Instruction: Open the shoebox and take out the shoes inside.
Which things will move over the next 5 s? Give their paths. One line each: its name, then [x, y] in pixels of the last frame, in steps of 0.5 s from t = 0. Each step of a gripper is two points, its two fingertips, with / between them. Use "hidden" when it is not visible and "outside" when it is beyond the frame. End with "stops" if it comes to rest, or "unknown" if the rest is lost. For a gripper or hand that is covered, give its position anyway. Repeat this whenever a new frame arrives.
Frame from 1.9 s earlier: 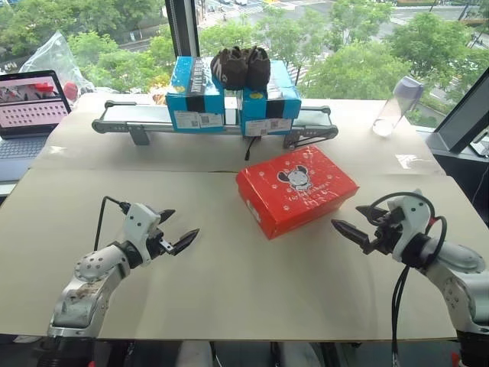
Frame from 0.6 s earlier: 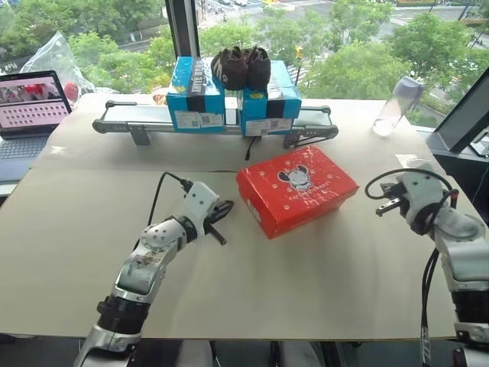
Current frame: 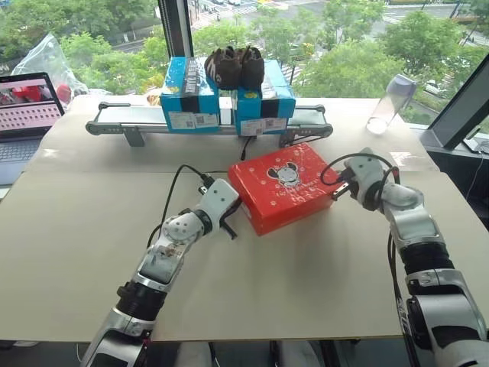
red shoebox: [284, 189] [245, 195] [236, 201] [226, 207] [228, 206] [231, 215] [226, 229] [225, 232] [225, 232] [225, 232] [220, 230]
left gripper: [244, 195]/[246, 198] [200, 205]/[202, 208] [176, 225]/[179, 228] [152, 246]/[155, 249] [175, 219]/[177, 222] [182, 224]/[184, 227] [175, 239]/[176, 242] [147, 208]/[153, 215] [131, 173]/[141, 210] [135, 171]/[140, 219] [127, 180]/[133, 226]
right gripper: [335, 179]/[333, 182] [299, 187]/[297, 190] [311, 199]/[310, 202] [324, 212]/[323, 214] [293, 197]/[292, 199] [284, 209]/[283, 212] [278, 220]/[277, 223] [311, 199]/[310, 202] [328, 234]/[328, 236] [303, 260]/[302, 263] [280, 249]/[280, 251]

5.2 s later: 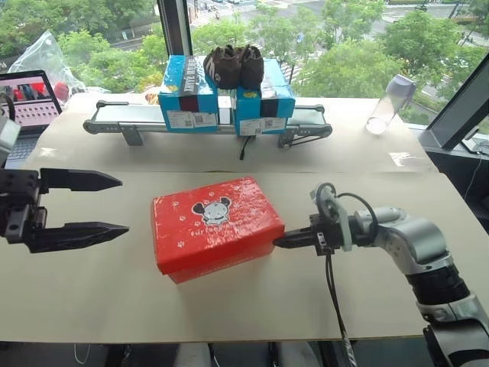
red shoebox: [218, 229] [205, 208] [208, 210] [206, 219] [206, 219] [206, 219] [206, 216] [207, 213] [210, 212] stops
grey sneaker with white sole: hidden [208, 213] [208, 213] [208, 213] [207, 212] [203, 211] [204, 214] [205, 216] [209, 197] [248, 123] [334, 177]
left gripper: [123, 183]/[130, 229] [121, 183]/[130, 239] [102, 192]/[118, 239] [71, 195]/[95, 230] [76, 198]/[100, 234] [78, 202]/[105, 237] [82, 201]/[110, 234] [86, 199]/[114, 232] [95, 194]/[122, 227] [121, 191]/[142, 224] [140, 186]/[155, 218]
right gripper: [273, 241]/[273, 243] [233, 148]/[233, 151] [228, 141]/[227, 148] [225, 173]/[223, 195] [207, 185]/[203, 220] [208, 183]/[200, 218] [210, 199]/[203, 222] [211, 212]/[205, 225] [217, 200]/[215, 206] [265, 136]/[263, 141] [337, 181]/[335, 185]

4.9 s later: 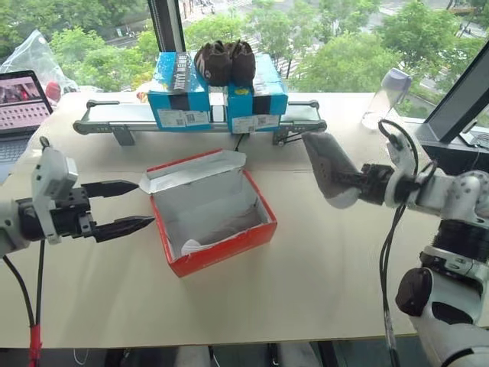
grey sneaker with white sole: [332, 170] [345, 206] [337, 206] [343, 208] [344, 209] [344, 209] [344, 209] [345, 209] stops
grey sneaker with white sole: [224, 234] [224, 234] [224, 234] [224, 234] [224, 234] [222, 233] [220, 232] [231, 178] [300, 163] [316, 169] [322, 193]
left gripper: [140, 186]/[155, 218] [142, 185]/[156, 217] [138, 187]/[152, 219] [139, 188]/[155, 221] [134, 193]/[153, 225] [133, 191]/[154, 223] [135, 187]/[156, 219] [147, 181]/[167, 213] [163, 178]/[179, 211] [171, 178]/[184, 211] [170, 181]/[182, 212]
right gripper: [335, 174]/[333, 177] [345, 209]/[343, 213] [329, 148]/[310, 160] [252, 189]/[251, 211] [234, 206]/[240, 226] [233, 213]/[238, 225] [232, 218]/[235, 220] [244, 157]/[247, 161] [305, 143]/[305, 147] [320, 151]/[318, 155] [327, 179]/[326, 183]

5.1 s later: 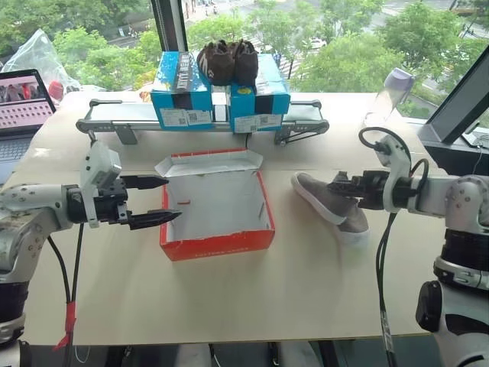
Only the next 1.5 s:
grey sneaker with white sole: [323, 197] [322, 201] [320, 207] [318, 212]
left gripper: [170, 181]/[182, 213] [140, 193]/[161, 215] [103, 209]/[135, 218] [66, 224]/[109, 222]
right gripper: [329, 184]/[327, 188] [357, 177]/[344, 182] [391, 168]/[366, 174] [425, 159]/[388, 166]

